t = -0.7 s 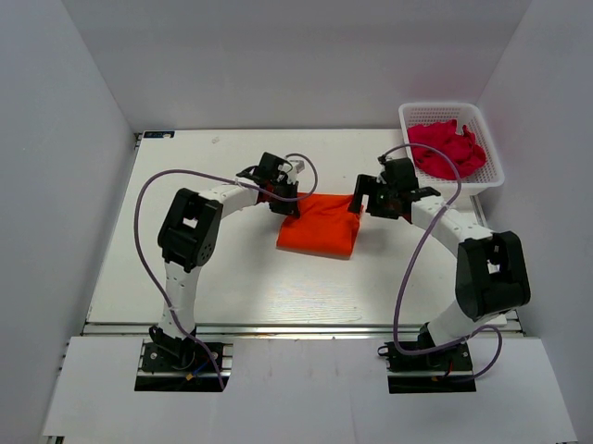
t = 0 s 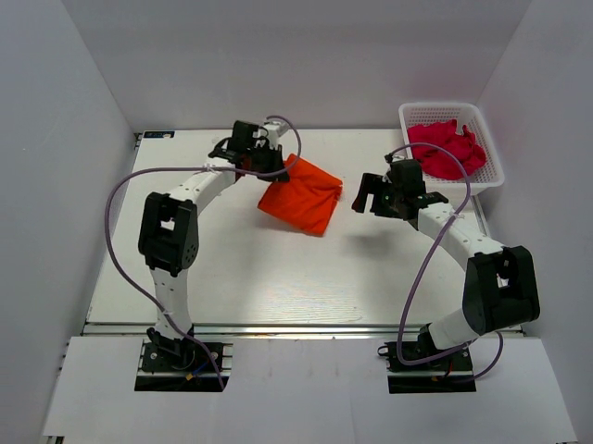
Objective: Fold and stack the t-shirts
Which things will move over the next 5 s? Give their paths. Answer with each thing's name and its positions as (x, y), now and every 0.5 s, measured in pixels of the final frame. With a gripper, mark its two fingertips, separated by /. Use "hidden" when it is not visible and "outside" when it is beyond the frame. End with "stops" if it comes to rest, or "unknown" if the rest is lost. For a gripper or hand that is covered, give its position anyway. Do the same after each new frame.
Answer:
folded orange t-shirt: (301, 195) (240, 167) (201, 160) (180, 158) (168, 157) (164, 158) (163, 157) (164, 158) (164, 163) stops
robot's left gripper: (288, 178)/(288, 178) (229, 149)/(229, 149) (185, 148)/(185, 148) (155, 149)/(155, 149) (142, 142)/(145, 142) (138, 149)/(160, 147) (180, 152)/(200, 151) (190, 161)/(209, 160) (189, 172)/(209, 173) (179, 164)/(202, 164) (228, 196)/(255, 200)
robot's right gripper: (353, 206)/(379, 210) (350, 202)/(375, 206) (348, 194)/(373, 198) (347, 190)/(372, 194) (345, 188)/(370, 194) (350, 192)/(374, 197) (351, 200)/(376, 204) (350, 203)/(375, 207) (349, 204)/(373, 207) (351, 199)/(375, 201) (352, 218)/(375, 219)

